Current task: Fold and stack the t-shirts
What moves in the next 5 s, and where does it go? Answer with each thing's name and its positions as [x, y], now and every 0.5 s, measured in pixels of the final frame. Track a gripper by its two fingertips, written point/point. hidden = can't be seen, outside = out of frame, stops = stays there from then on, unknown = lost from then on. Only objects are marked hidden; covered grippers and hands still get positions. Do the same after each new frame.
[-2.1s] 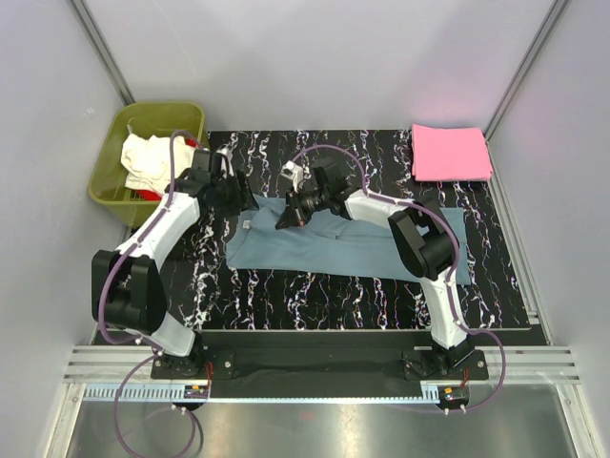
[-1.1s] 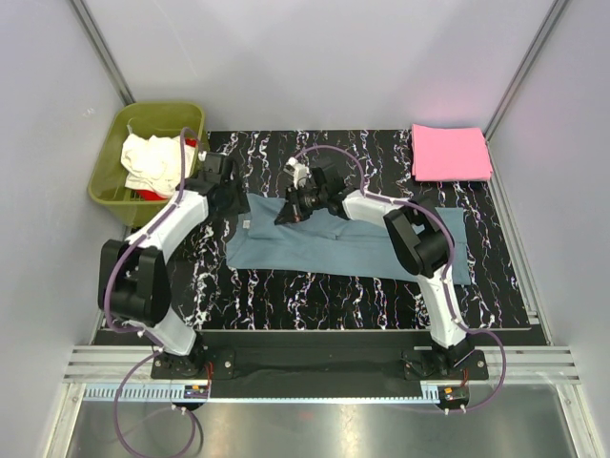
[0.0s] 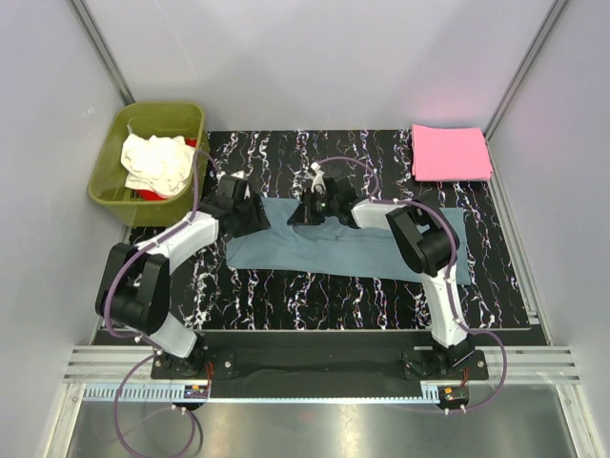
grey-blue t-shirt: [347, 240] [347, 240] [346, 239] [345, 231] [344, 223] [343, 215] [344, 215] [349, 221] [351, 219] [354, 219] [340, 221]
robot's left gripper: [254, 230]/[270, 226] [270, 216]/[284, 212] [266, 208]/[279, 203] [260, 195]/[279, 191] [266, 225]/[282, 220] [267, 179]/[282, 171] [280, 174]/[297, 168] [282, 187]/[299, 181] [287, 180]/[304, 173] [288, 194]/[305, 186] [283, 181]/[300, 173]
robot's right gripper: [290, 222]/[290, 222] [301, 213]/[301, 213] [314, 237]/[314, 237] [331, 218]/[331, 218] [380, 233]/[380, 233] [373, 213]/[376, 215] [375, 251]/[376, 251] [368, 271]/[370, 272] [358, 259]/[363, 261] [366, 276]/[366, 276] [324, 282]/[325, 282]

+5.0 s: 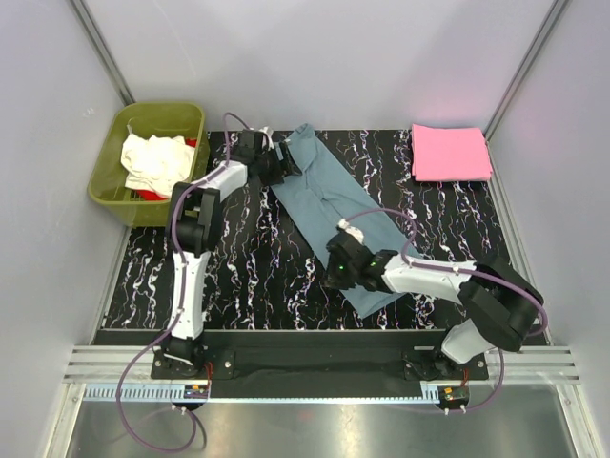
grey-blue t-shirt: [340, 221] [340, 221] [340, 221] [340, 221] [340, 221] [335, 226] [327, 232] [319, 239] stops
robot's left gripper: [283, 181]/[300, 173] [296, 198]/[316, 195] [332, 291]/[356, 290] [339, 307]/[361, 306] [344, 309]/[366, 307] [339, 314]/[339, 314] [282, 331]/[294, 330] [276, 329]/[299, 325] [286, 339]/[308, 335] [294, 339]/[313, 335] [289, 339]/[307, 335]
robot's right gripper: [324, 282]/[324, 282] [354, 243]/[359, 243] [384, 224]/[389, 225] [395, 232]/[400, 233] [394, 240]/[399, 241] [385, 246]/[392, 247] [364, 262]/[375, 263] [357, 286]/[374, 287] [367, 307]/[384, 312] [371, 307]/[389, 313] [377, 313]/[386, 316]

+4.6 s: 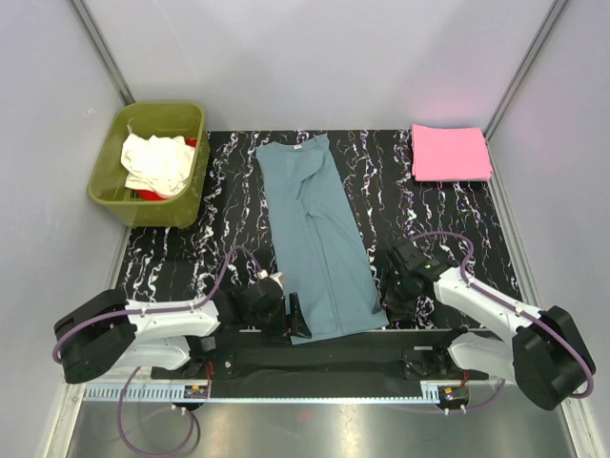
grey-blue t-shirt: [317, 240] [317, 240] [317, 240] [316, 240] [316, 242] [315, 233] [312, 220] [310, 207] [309, 202] stops
robot's left gripper: [290, 339]/[310, 334] [290, 339]/[305, 335] [289, 339]/[298, 336] [288, 336]/[288, 336] [290, 333]/[290, 333] [288, 316]/[288, 316] [282, 255]/[282, 255] [271, 222]/[271, 222] [273, 212]/[273, 212] [270, 210]/[270, 210] [260, 197]/[272, 188]
robot's right gripper: [374, 312]/[390, 317] [379, 317]/[382, 318] [373, 314]/[385, 319] [376, 318]/[376, 318] [373, 323]/[373, 323] [366, 301]/[366, 301] [356, 242]/[356, 242] [341, 209]/[341, 209] [341, 201]/[341, 201] [342, 196]/[342, 196] [338, 178]/[341, 179]

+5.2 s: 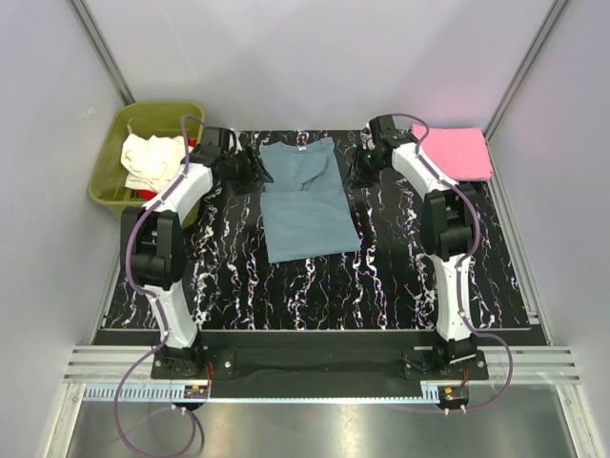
robot's left gripper: [259, 189]/[273, 181] [269, 204]/[281, 198] [264, 191]/[280, 184] [255, 212]/[273, 206] [255, 263]/[274, 258] [268, 260]/[270, 259] [269, 264]/[272, 263] [272, 263]/[287, 259] [277, 262]/[290, 259] [278, 263]/[289, 260] [281, 264]/[281, 264]
robot's right gripper: [344, 186]/[351, 188] [352, 214]/[359, 216] [357, 232]/[364, 235] [343, 188]/[352, 189] [338, 194]/[346, 194] [344, 194]/[344, 194] [350, 192]/[350, 192] [348, 192]/[352, 194] [347, 189]/[351, 190] [349, 190]/[350, 191] [355, 190]/[355, 190]

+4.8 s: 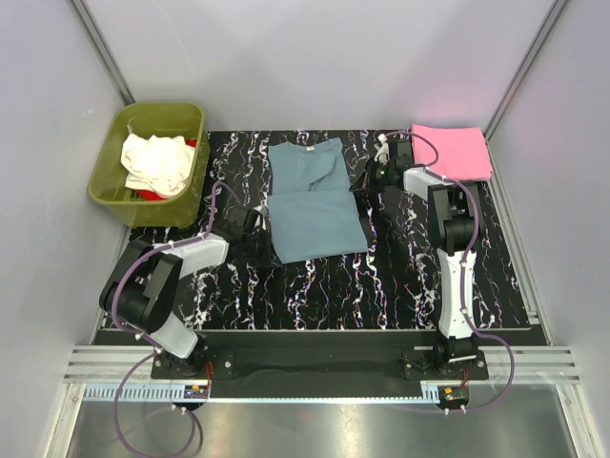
grey-blue t-shirt: [315, 200] [315, 200] [315, 200] [316, 201] [318, 203] [328, 214] [334, 224] [337, 228] [337, 227] [337, 226] [338, 211]
robot's left gripper: [281, 264]/[281, 264] [277, 264]/[288, 261] [271, 270]/[285, 266] [280, 267]/[287, 265] [283, 267]/[283, 267] [278, 277]/[278, 277] [276, 283]/[280, 282] [279, 286]/[292, 283] [289, 284]/[289, 284] [290, 270]/[290, 270] [294, 211]/[294, 211]
robot's right gripper: [352, 190]/[352, 190] [354, 189]/[355, 190] [362, 211]/[371, 216] [362, 243]/[370, 247] [367, 254]/[367, 254] [373, 267]/[373, 267] [375, 279]/[375, 279] [379, 288]/[379, 288] [381, 289]/[381, 289] [383, 284]/[383, 284] [381, 236]/[381, 236]

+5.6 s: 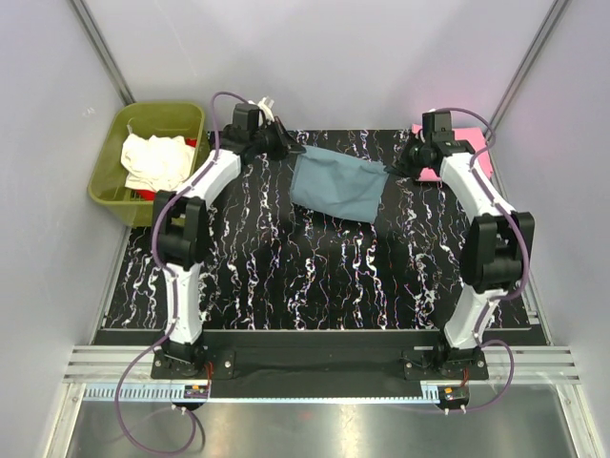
grey-blue t-shirt: [338, 184] [343, 176] [346, 175] [347, 176] [347, 176] [347, 176] [343, 184] [330, 211] stops
robot's left gripper: [304, 150]/[304, 150] [311, 131]/[313, 129] [294, 135]/[305, 128] [301, 165]/[316, 165] [289, 185]/[305, 185] [292, 180]/[306, 179] [302, 183]/[302, 183] [283, 230]/[285, 229] [278, 194]/[295, 190] [286, 188]/[303, 188] [298, 186]/[302, 186]
robot's right gripper: [387, 170]/[387, 170] [384, 154]/[384, 154] [389, 138]/[402, 150] [382, 178]/[396, 189] [373, 196]/[384, 204] [371, 199]/[380, 205] [375, 205]/[375, 205] [364, 242]/[365, 243] [364, 221]/[377, 228] [368, 203]/[378, 209] [370, 201]/[372, 203]

